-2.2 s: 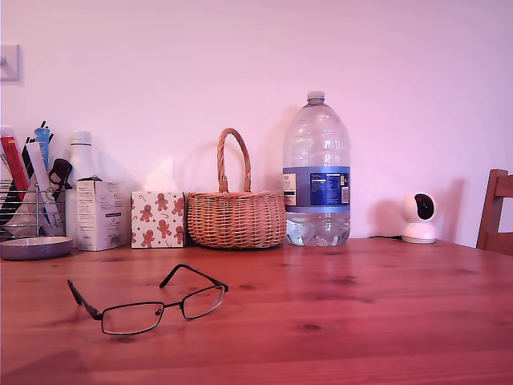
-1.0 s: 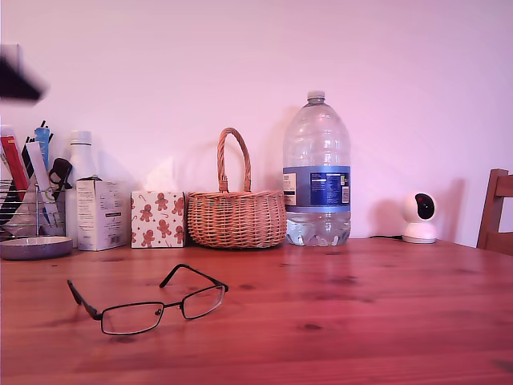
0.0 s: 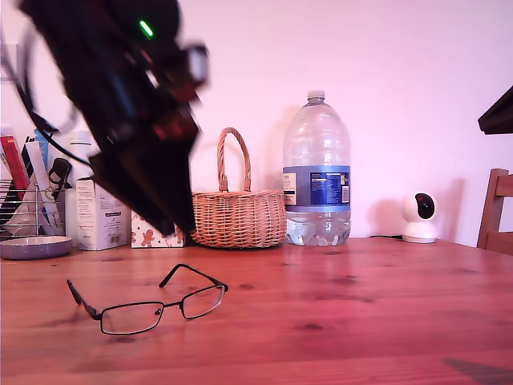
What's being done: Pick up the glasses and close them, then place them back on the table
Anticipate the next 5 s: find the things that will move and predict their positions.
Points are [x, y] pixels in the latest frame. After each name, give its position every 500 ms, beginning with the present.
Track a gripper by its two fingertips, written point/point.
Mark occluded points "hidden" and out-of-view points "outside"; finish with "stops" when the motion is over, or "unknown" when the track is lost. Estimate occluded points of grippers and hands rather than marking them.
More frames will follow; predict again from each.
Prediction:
black-framed glasses: [148, 302] [148, 302] [148, 302] [148, 302] [147, 300] [181, 247] [212, 148] [234, 120] [252, 146] [288, 143] [288, 145]
robot's left gripper: [170, 234]/[189, 231] [169, 284]/[186, 288] [164, 311]/[180, 319] [172, 318]/[178, 321] [169, 320]/[170, 321] [191, 248]/[191, 249] [237, 140]/[238, 139] [206, 4]/[205, 3] [236, 84]/[236, 82] [276, 66]/[276, 64] [273, 68]/[273, 67]
robot's right gripper: [481, 128]/[482, 128] [481, 126]/[481, 126] [481, 126]/[481, 126] [481, 126]/[481, 126] [480, 125]/[481, 126] [479, 122]/[480, 123] [464, 80]/[472, 87] [409, 69]/[428, 78] [371, 134]/[394, 127] [331, 171]/[353, 161] [287, 197]/[306, 189]

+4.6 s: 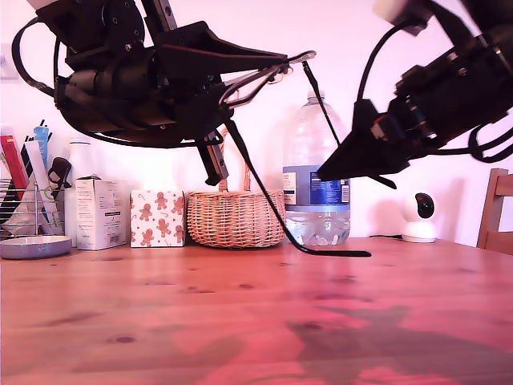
black-framed glasses: [298, 143] [282, 145] [259, 142] [236, 140] [256, 139] [252, 123] [252, 119] [252, 115] [249, 107] [246, 99] [240, 153]
robot's left gripper: [280, 64]/[280, 62] [267, 72]/[266, 71] [235, 94]/[234, 93] [234, 87]/[234, 85] [262, 74]/[262, 73] [261, 75]/[260, 73] [260, 74]/[260, 73] [252, 80]/[251, 79] [252, 81]/[252, 80] [252, 81]/[252, 80] [250, 141]/[250, 140]
robot's right gripper: [322, 174]/[343, 165] [271, 202]/[289, 195] [251, 198]/[267, 197] [279, 219]/[294, 200] [254, 241]/[270, 215] [280, 240]/[297, 207] [369, 200]/[384, 169] [333, 243]/[356, 232] [287, 176]/[289, 177] [286, 126]/[287, 126] [328, 172]/[329, 172]

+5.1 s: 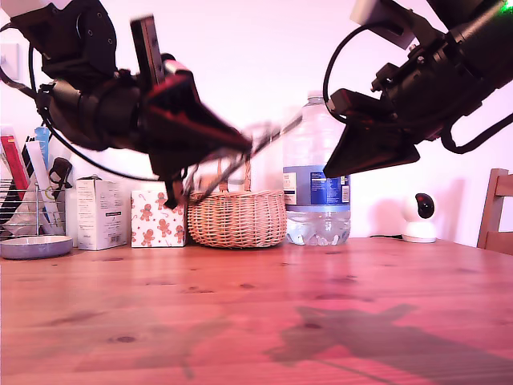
black-framed glasses: [239, 160] [229, 213] [236, 228] [243, 242] [241, 279] [237, 313] [240, 321] [242, 326] [244, 322] [248, 320] [252, 319]
robot's left gripper: [249, 148]/[249, 147] [242, 199]/[242, 198] [254, 213]/[254, 212] [258, 233]/[259, 232] [257, 268]/[258, 267] [254, 303]/[255, 302] [263, 331]/[271, 318] [259, 317]/[276, 296] [259, 312]/[277, 297] [251, 325]/[270, 318] [261, 290]/[280, 283]
robot's right gripper: [328, 172]/[329, 172] [332, 181]/[332, 181] [334, 158]/[334, 158] [369, 115]/[370, 115] [438, 86]/[438, 86] [452, 69]/[452, 69] [452, 69]/[452, 69] [452, 69]/[452, 69] [451, 67]/[452, 67] stops

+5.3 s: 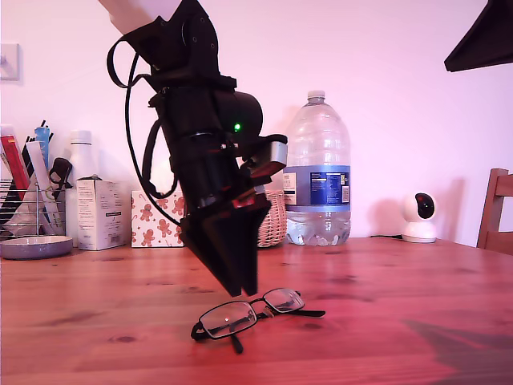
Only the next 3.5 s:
robot's left gripper: [241, 294]/[256, 293] [245, 240]/[245, 240] [228, 108]/[228, 108] [140, 73]/[141, 73] [17, 116]/[17, 116] outside outside outside
robot's right gripper: [449, 64]/[449, 64] [485, 104]/[486, 104] outside outside outside outside outside outside

